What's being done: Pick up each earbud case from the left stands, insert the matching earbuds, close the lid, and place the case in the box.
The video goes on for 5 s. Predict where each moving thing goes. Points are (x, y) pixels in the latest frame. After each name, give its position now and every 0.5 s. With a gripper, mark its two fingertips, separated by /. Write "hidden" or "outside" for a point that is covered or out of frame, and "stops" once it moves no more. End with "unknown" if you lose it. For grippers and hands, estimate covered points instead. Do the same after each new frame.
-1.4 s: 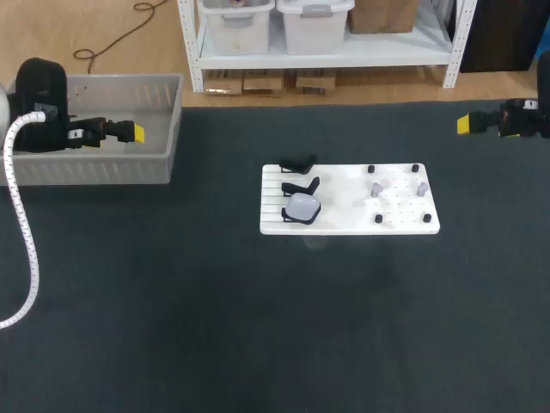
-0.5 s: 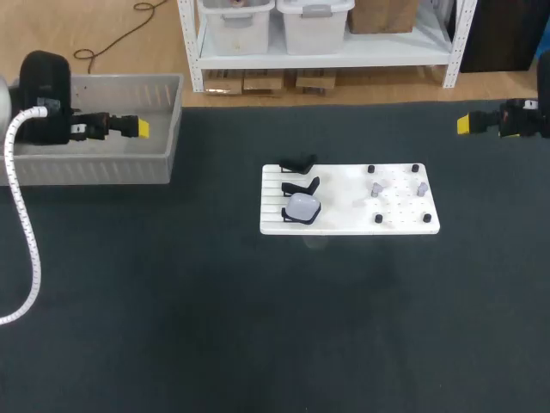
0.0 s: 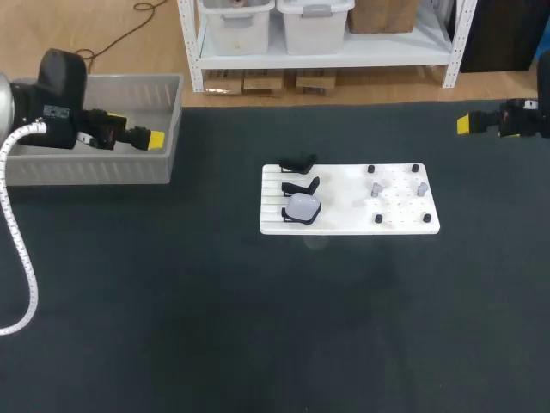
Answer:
robot's left gripper: (127, 124)/(159, 140) (154, 124)/(166, 156) (192, 145)/(188, 181) (218, 161)/(210, 197) (238, 183)/(230, 209) (260, 185)/(253, 217) (274, 188)/(269, 218) (287, 190)/(282, 217) (296, 192)/(291, 220) (297, 195)/(293, 222) (298, 198)/(296, 218)

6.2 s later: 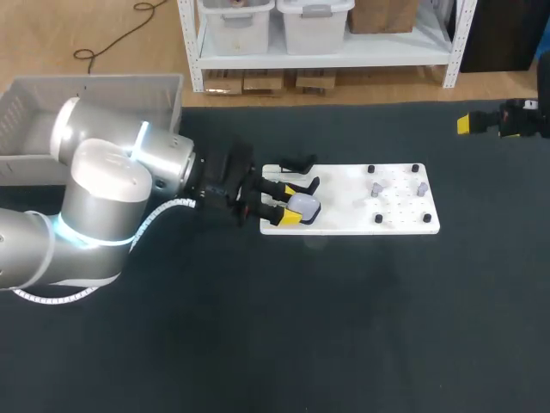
lavender earbud case: (302, 206) (303, 206) (303, 206) (298, 194) (290, 173) (281, 154) (279, 149) (289, 157) (294, 163) stops
robot's left gripper: (300, 202)/(299, 217) (301, 200)/(301, 215) (301, 199)/(301, 217) (302, 203)/(302, 214) (297, 189)/(297, 199) (283, 148)/(282, 159) (278, 145)/(278, 156) (287, 155)/(287, 166) (300, 163)/(300, 174) (295, 163)/(295, 174) (295, 163)/(295, 174)
robot's right gripper: (461, 129)/(500, 132) (461, 129)/(500, 132) (461, 129)/(500, 132) (461, 129)/(500, 132) (461, 129)/(500, 132) (461, 129)/(500, 132) (461, 129)/(500, 132) (449, 134)/(488, 130) (417, 155)/(454, 144) (367, 171)/(408, 156) (326, 179)/(368, 162)

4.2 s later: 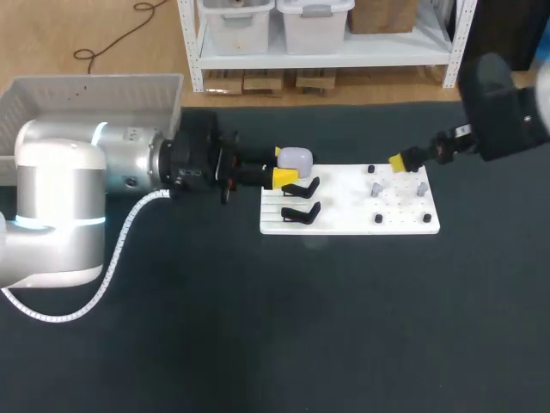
robot's right gripper: (396, 165)/(434, 152) (350, 173)/(392, 157) (315, 179)/(357, 162) (301, 176)/(341, 161) (297, 174)/(336, 160) (297, 171)/(336, 158) (302, 149)/(341, 136) (349, 142)/(388, 120) (402, 169)/(443, 138) (411, 185)/(452, 155) (408, 193)/(448, 172)

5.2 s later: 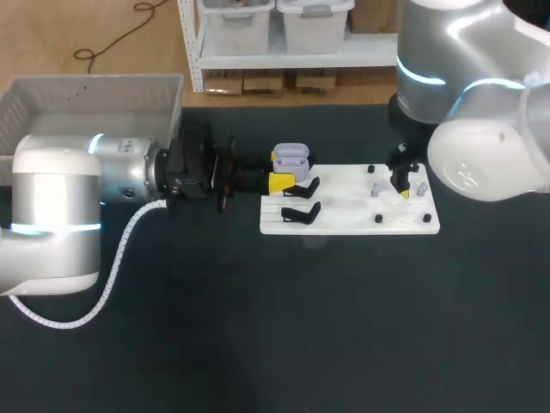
lavender earbud: (423, 188) (423, 188) (423, 188) (423, 188) (423, 188) (423, 188) (421, 185) (407, 173) (372, 162) (356, 153) (326, 153)
robot's right gripper: (408, 195)/(446, 177) (415, 192)/(435, 185) (416, 192)/(433, 185) (416, 195)/(432, 188) (418, 194)/(432, 188) (420, 193)/(429, 189) (420, 189)/(428, 185) (404, 177)/(413, 173) (358, 162)/(369, 158) (358, 158)/(368, 154) (321, 156)/(333, 155)

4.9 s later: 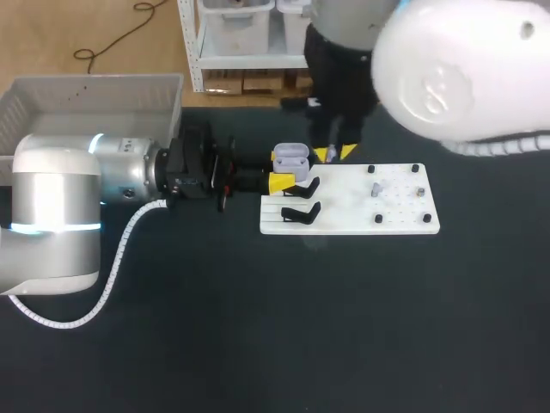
lavender earbud: (331, 154) (306, 151) (303, 150) (301, 155) (304, 155) (307, 157) (306, 158) (305, 158) (303, 159) (304, 161) (305, 165)
robot's right gripper: (328, 158)/(339, 156) (303, 155)/(314, 154) (302, 155)/(314, 155) (297, 158)/(309, 160) (302, 157)/(314, 160) (305, 160)/(316, 163) (305, 159)/(316, 163) (302, 157)/(312, 161) (303, 160)/(312, 164) (304, 161)/(313, 164) (292, 156)/(315, 165)

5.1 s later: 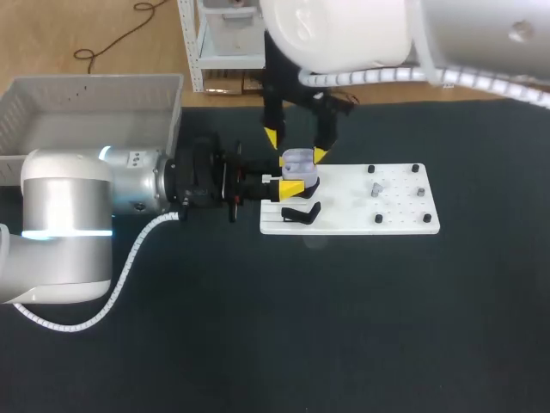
robot's right gripper: (284, 148)/(317, 162) (319, 141)/(372, 154) (382, 145)/(426, 153) (396, 166)/(432, 170) (379, 175)/(407, 179) (366, 186)/(395, 190) (369, 187)/(391, 190) (369, 188)/(390, 192) (369, 189)/(388, 192) stops

